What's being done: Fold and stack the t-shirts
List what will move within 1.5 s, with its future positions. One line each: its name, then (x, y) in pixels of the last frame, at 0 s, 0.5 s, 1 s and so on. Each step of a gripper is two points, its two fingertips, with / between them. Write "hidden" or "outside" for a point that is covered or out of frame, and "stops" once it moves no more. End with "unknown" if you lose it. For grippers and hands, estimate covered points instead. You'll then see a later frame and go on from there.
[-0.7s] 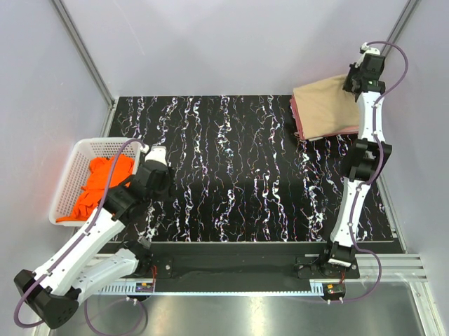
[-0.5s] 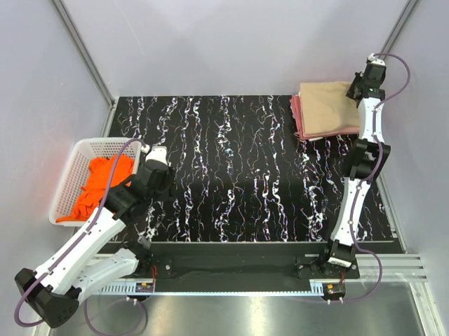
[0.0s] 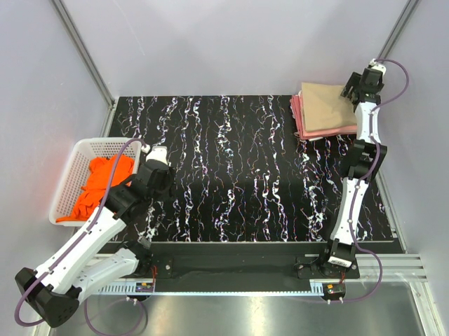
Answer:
robot's right gripper: (347, 92)/(364, 99) (372, 84)/(389, 94) (373, 52)/(390, 67) (241, 138)/(262, 138)

